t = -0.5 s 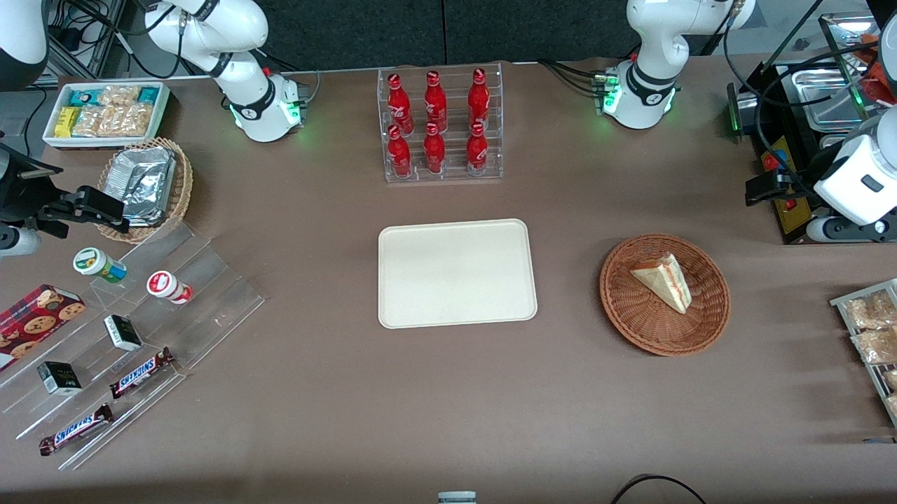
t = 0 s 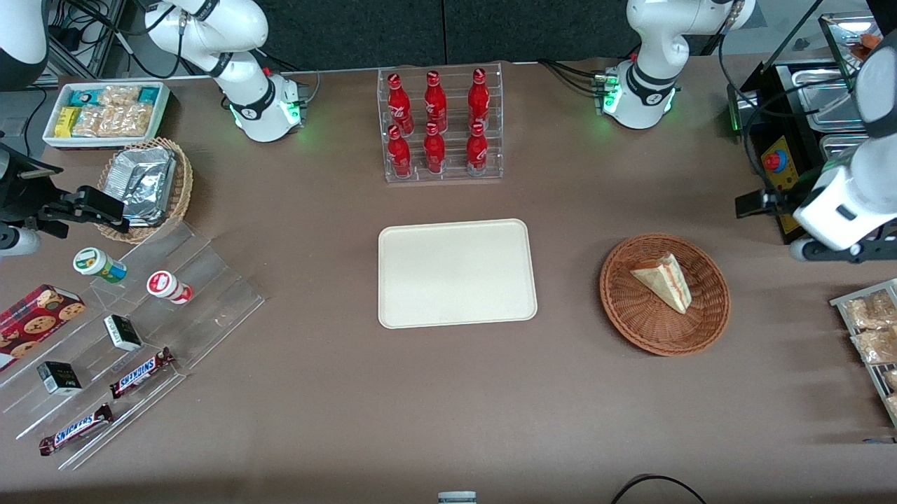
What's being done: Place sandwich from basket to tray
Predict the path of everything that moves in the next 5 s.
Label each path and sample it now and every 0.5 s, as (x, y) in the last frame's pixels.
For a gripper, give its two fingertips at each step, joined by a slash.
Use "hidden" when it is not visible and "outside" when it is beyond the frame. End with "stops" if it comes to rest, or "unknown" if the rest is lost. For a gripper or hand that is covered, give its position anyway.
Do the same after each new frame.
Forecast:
triangular sandwich: (664, 281) (664, 281) (664, 281) (664, 281) (664, 281) (664, 281) (665, 281) (672, 276) (596, 269) (523, 267) (483, 271)
gripper: (740, 213)/(796, 211) (698, 253)/(744, 239) (668, 274)/(700, 250) (660, 275)/(689, 251) (655, 275)/(683, 251) (654, 276)/(674, 259) (663, 271)/(670, 264) (670, 260)/(677, 254) (580, 235)/(589, 231) (512, 242)/(522, 240) (473, 252)/(482, 251)

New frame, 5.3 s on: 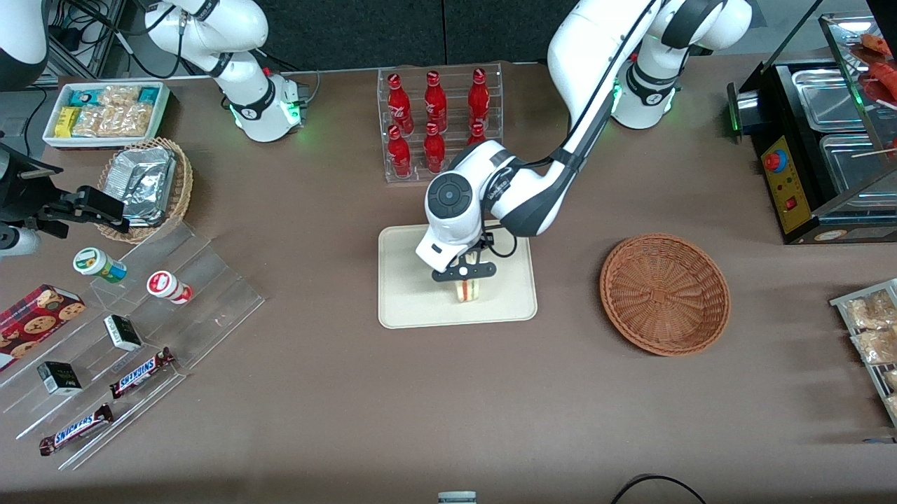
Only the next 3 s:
gripper: (462, 255)/(468, 254) (458, 253)/(463, 252) (448, 252)/(470, 250) (466, 257)/(506, 247) (558, 240)/(603, 219) (671, 205)/(723, 193) (754, 174)/(811, 169)

